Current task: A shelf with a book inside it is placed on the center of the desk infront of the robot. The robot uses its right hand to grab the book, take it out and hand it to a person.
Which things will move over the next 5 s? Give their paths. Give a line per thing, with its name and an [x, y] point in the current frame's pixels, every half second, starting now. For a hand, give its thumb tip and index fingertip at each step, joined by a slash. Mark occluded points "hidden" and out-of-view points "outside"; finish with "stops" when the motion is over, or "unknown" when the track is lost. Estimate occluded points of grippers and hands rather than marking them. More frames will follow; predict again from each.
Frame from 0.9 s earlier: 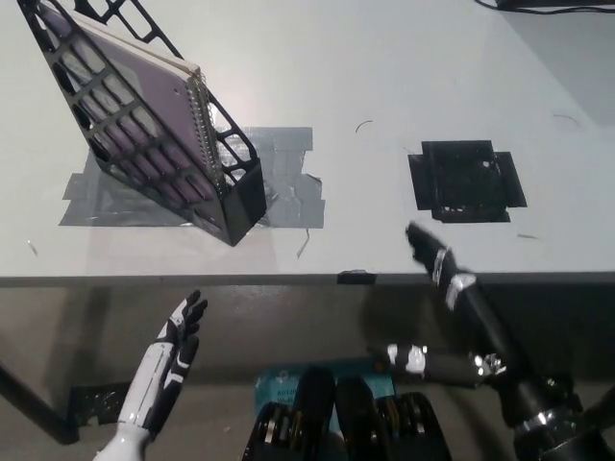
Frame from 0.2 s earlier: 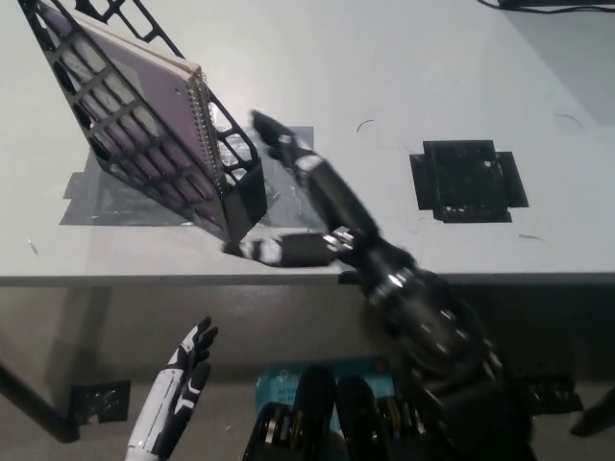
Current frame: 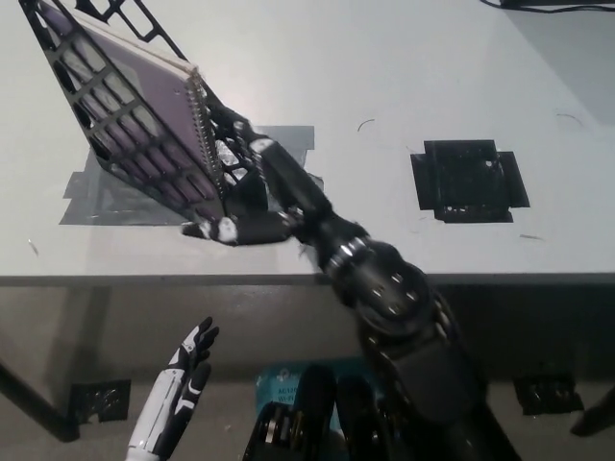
purple spiral notebook: [146, 111] [146, 111] [146, 111] [146, 111] [140, 115] [143, 113] [152, 105] [155, 103] [171, 87] [193, 60] [255, 19]
left robot hand: [207, 363]/[209, 318] [213, 356]/[215, 306] [215, 358]/[216, 307] [212, 354]/[215, 304] [213, 344]/[216, 292] [216, 342]/[216, 289] [215, 334]/[218, 282] [217, 328]/[220, 277] [220, 326]/[222, 275] [224, 323]/[225, 270] [226, 322]/[227, 268]
right robot hand: [181, 230]/[208, 104] [167, 181]/[201, 63] [166, 166]/[207, 51] [145, 154]/[187, 55] [130, 155]/[175, 64] [132, 159]/[181, 75] [165, 129]/[198, 85] [175, 120]/[204, 85] [201, 85]/[238, 61] [222, 15]/[257, 11] [326, 0]/[348, 0]

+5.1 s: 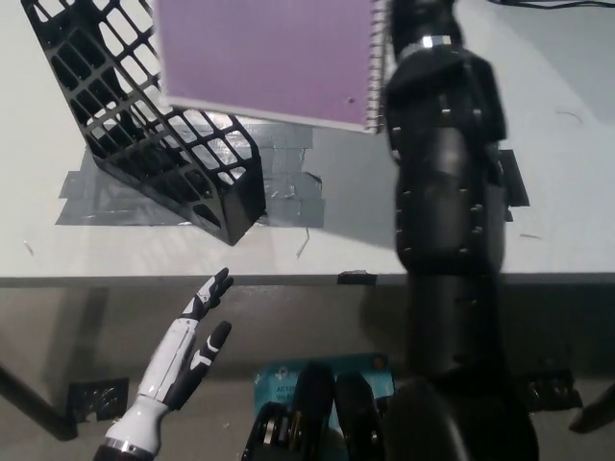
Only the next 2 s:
purple spiral notebook: [269, 10] [406, 69] [387, 151] [370, 104] hidden
right robot hand: [351, 0]/[370, 0] [512, 0]/[500, 0] [479, 100]/[456, 101] [468, 122]/[447, 106] [500, 85]/[482, 31]
human hand: outside [325, 43]/[305, 79] [343, 135]/[318, 171] [351, 53]/[312, 85] outside

